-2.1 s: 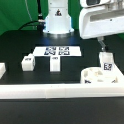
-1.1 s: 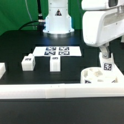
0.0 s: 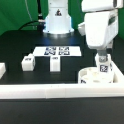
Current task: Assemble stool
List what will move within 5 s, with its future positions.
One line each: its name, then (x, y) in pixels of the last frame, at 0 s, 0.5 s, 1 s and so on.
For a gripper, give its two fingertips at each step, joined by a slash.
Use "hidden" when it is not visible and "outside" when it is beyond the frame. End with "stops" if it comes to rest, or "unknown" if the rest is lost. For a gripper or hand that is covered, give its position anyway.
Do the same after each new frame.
white tagged stool leg: (104, 66) (101, 66) (101, 66) (101, 66) (101, 66) (101, 66) (102, 66) (104, 66) (107, 65) (107, 65) (105, 65)
gripper: (104, 61)/(108, 55) (108, 56)/(109, 56) (108, 56)/(108, 56) (102, 58)/(108, 55) (96, 60)/(114, 54) (93, 66)/(111, 60) (98, 64)/(109, 61) (100, 63)/(112, 62) (102, 61)/(114, 62) (101, 61)/(112, 62) (100, 60)/(107, 61)

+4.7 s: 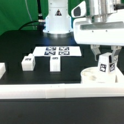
round white stool seat: (98, 78) (97, 78) (97, 77) (95, 75) (93, 74) (91, 73) (91, 73) (92, 73) (93, 73) stops
white tagged stool leg: (107, 65) (104, 65) (106, 65) (101, 65) (96, 65) (93, 65) (92, 65) (94, 65) (97, 65) (98, 65) (98, 65)
gripper: (101, 60)/(111, 62) (101, 59)/(105, 61) (106, 59)/(106, 61) (104, 60)/(98, 61) (102, 59)/(94, 59) (97, 59)/(88, 59) (95, 55)/(81, 54) (84, 59)/(82, 59) (81, 61)/(88, 61) (77, 60)/(92, 58) (75, 59)/(96, 56)

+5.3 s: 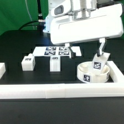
white tagged stool leg: (98, 65) (98, 64) (98, 64) (98, 64) (98, 64) (98, 64) (98, 64) (98, 64) (98, 64) (100, 64) (101, 65)
gripper: (76, 58)/(98, 55) (77, 56)/(100, 53) (79, 54)/(102, 49) (83, 53)/(107, 49) (89, 55)/(108, 49) (88, 56)/(102, 50) (95, 58)/(102, 52) (93, 59)/(98, 55) (92, 59)/(97, 56) (93, 58)/(103, 56) (95, 57)/(107, 56)

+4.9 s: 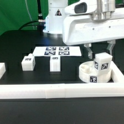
white tagged stool leg: (102, 65) (98, 65) (97, 65) stops
gripper: (95, 58)/(106, 56) (92, 57)/(105, 57) (85, 55)/(108, 54) (62, 53)/(86, 52) (63, 53)/(86, 52) (46, 56)/(69, 56) (47, 56)/(70, 56) (41, 57)/(61, 57) (42, 57)/(62, 57) (44, 59)/(63, 59) (44, 62)/(63, 62)

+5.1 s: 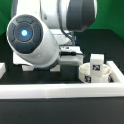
white tagged stool leg: (55, 63) (55, 63) (56, 55) (57, 47) (62, 39) (69, 34) (76, 37) (88, 38) (98, 40) (105, 45) (108, 50)
gripper: (45, 63)/(63, 63) (49, 65)/(60, 65) (51, 58)/(60, 58) (52, 45)/(62, 45) (53, 44)/(64, 44) (61, 35)/(72, 35) (76, 30)/(88, 29) (84, 32)/(96, 31) (93, 34)/(104, 33) (103, 41)/(115, 40) (104, 43)/(116, 42)

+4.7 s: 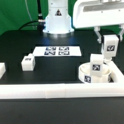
white tagged stool leg: (110, 48) (107, 51) (106, 53) (107, 55) (107, 56) (106, 57) stops
gripper: (104, 42)/(116, 41) (102, 44)/(114, 43) (101, 47)/(113, 46) (102, 49)/(114, 48) (102, 52)/(113, 51) (98, 52)/(117, 50) (96, 46)/(118, 45) (96, 46)/(118, 44) (93, 47)/(114, 46) (100, 47)/(115, 46) (101, 48)/(112, 47)

